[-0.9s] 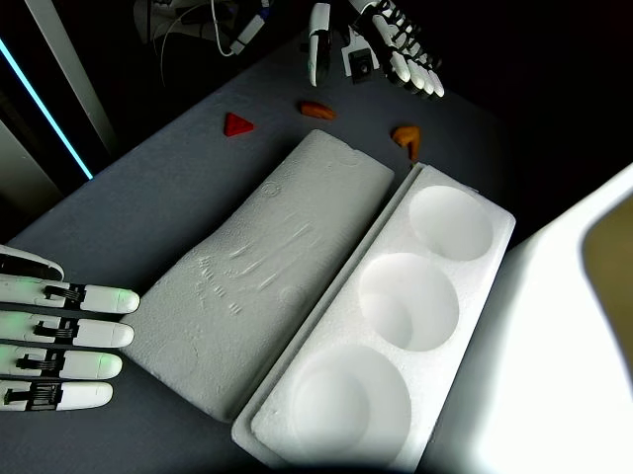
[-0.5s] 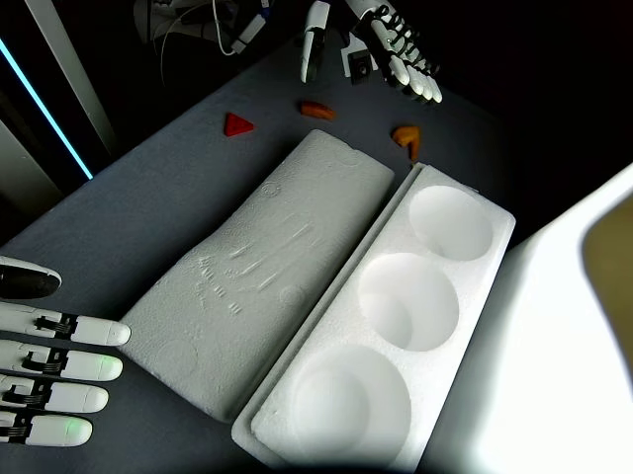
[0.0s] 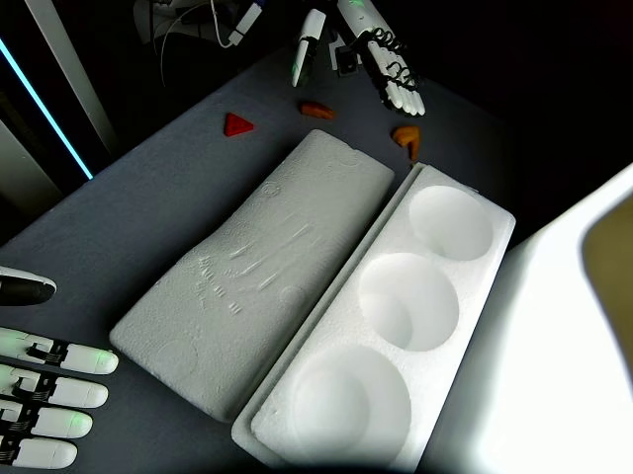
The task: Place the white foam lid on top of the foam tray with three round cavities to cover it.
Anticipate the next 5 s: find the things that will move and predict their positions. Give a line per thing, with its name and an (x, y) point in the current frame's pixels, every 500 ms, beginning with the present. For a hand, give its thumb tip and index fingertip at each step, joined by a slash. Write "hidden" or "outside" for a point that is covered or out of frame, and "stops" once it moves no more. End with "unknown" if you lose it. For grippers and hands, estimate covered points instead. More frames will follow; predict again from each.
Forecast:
white foam lid: (257, 277) (257, 277) (257, 277) (257, 277) (257, 277) (257, 277) (254, 274) (251, 267) (249, 248) (277, 256) (328, 276)
left robot hand: (54, 288)/(117, 362) (66, 299)/(129, 376) (83, 310)/(147, 387) (99, 317)/(162, 394) (111, 320)/(173, 398) (124, 323)/(184, 403) (119, 322)/(180, 398) (106, 317)/(170, 393) (75, 293)/(147, 384) (88, 296)/(164, 408) (138, 324)/(223, 451)
right robot hand: (295, 85)/(398, 108) (291, 98)/(381, 130) (291, 108)/(374, 144) (291, 116)/(372, 150) (291, 123)/(371, 156) (290, 130)/(370, 161) (292, 126)/(366, 155) (293, 116)/(367, 140) (297, 81)/(384, 95) (323, 81)/(423, 79) (359, 102)/(469, 86)

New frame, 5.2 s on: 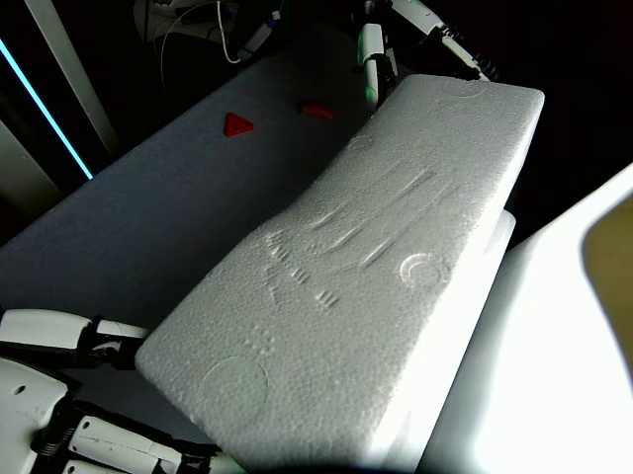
white foam lid: (352, 283) (390, 298) (408, 308) (407, 311) stops
left robot hand: (162, 338)/(253, 469) (209, 371)/(292, 472) (232, 387)/(307, 472) (233, 389)/(306, 472) (233, 391)/(304, 472) (231, 393)/(302, 472) (219, 392)/(297, 472) (205, 394)/(286, 472) (184, 405)/(258, 472) (160, 401)/(231, 472) (133, 364)/(206, 453)
right robot hand: (373, 113)/(487, 93) (396, 134)/(509, 121) (404, 145)/(520, 136) (400, 146)/(516, 141) (396, 147)/(512, 146) (394, 149)/(507, 150) (394, 152)/(499, 148) (392, 156)/(488, 147) (378, 156)/(465, 143) (370, 142)/(464, 134) (367, 113)/(459, 122)

